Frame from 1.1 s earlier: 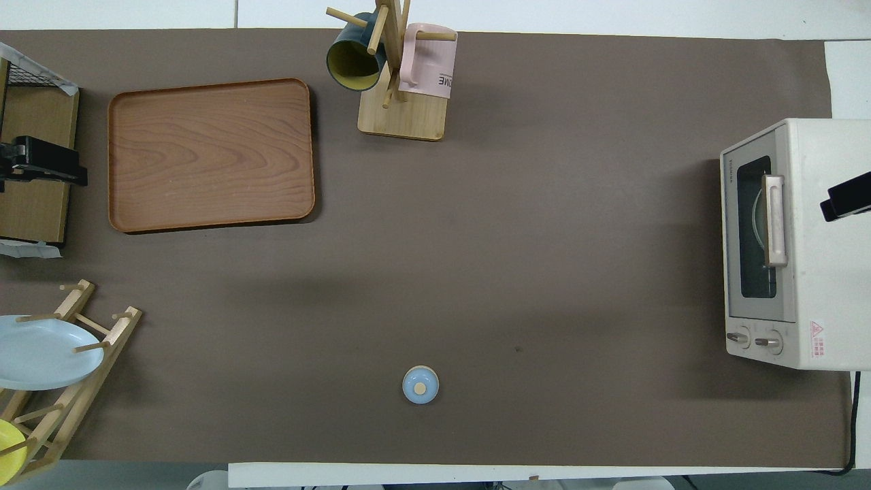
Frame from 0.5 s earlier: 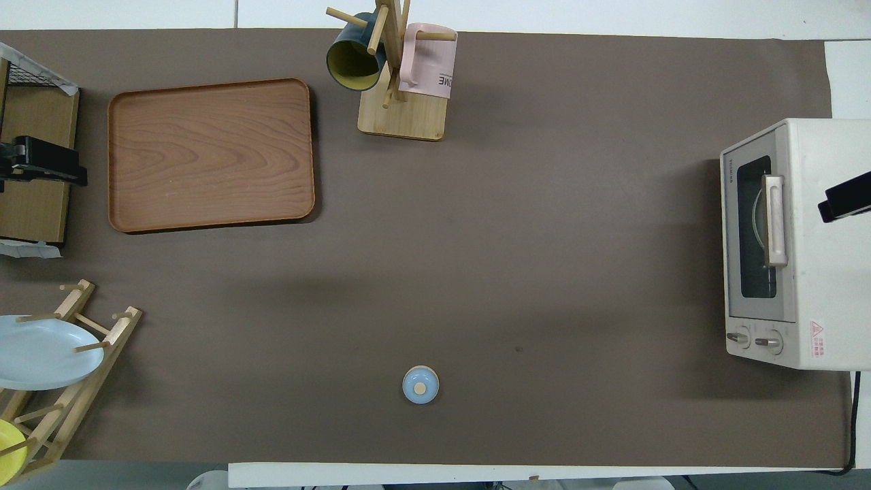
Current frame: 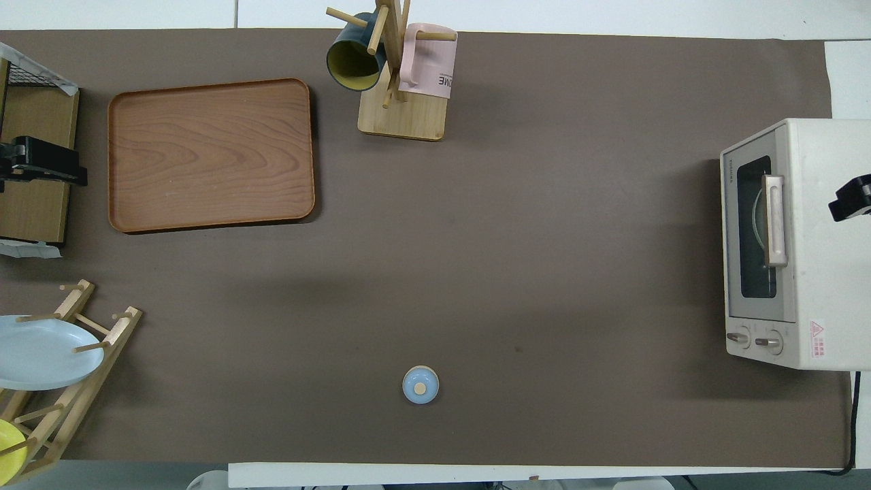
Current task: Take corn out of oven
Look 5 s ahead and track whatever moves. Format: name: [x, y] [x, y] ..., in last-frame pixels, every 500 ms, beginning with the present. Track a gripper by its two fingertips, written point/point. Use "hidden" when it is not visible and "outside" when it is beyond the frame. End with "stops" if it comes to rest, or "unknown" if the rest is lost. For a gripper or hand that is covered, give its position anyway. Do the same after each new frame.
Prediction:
toaster oven door with glass window: [757, 225] [757, 225] [757, 225] [757, 225] [722, 227] [690, 232] [682, 234] stops
robot's right gripper: outside/[839, 212] [797, 200]/[796, 201] [789, 211]/[789, 211] [774, 214]/[773, 214] [696, 204]/[695, 204] [635, 202]/[634, 203] [616, 195]/[615, 195] [654, 193]/[622, 198] [705, 214]/[669, 214] [713, 220]/[679, 220] [703, 219]/[699, 220]

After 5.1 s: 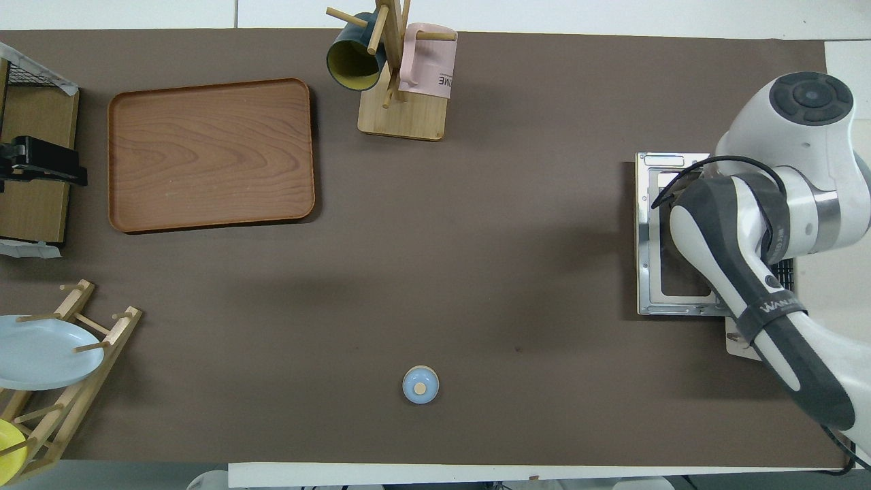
toaster oven door with glass window: [682, 234] [682, 234] [682, 234] [682, 234] [682, 234] [682, 234] [684, 233] hidden hidden [757, 225] [757, 225]
pale green plate: hidden [538, 215] [485, 227] [431, 240] stops
yellow corn cob: hidden [550, 222] [495, 229] [433, 239] [425, 244] [425, 244] [425, 244] [401, 230] [330, 200] [237, 166] [245, 163]
robot's left gripper: [76, 176]/outside [76, 176]/outside [78, 184]/outside [87, 209]/[10, 217] [207, 213]/[145, 227] [374, 226]/[323, 244] [436, 230]/[392, 251] [426, 227]/[402, 240] [298, 171]/[271, 176] [253, 155]/[214, 158] [174, 152]/[111, 156]
robot's right gripper: [699, 219]/[696, 220] [582, 215]/[581, 215] [416, 239]/[414, 239] [391, 232]/[370, 230] [534, 188]/[496, 186] [600, 233]/[598, 233] [632, 238]/[631, 238] [679, 224]/[677, 224] [774, 217]/[770, 219] [815, 193]/[763, 206] outside/[840, 194]

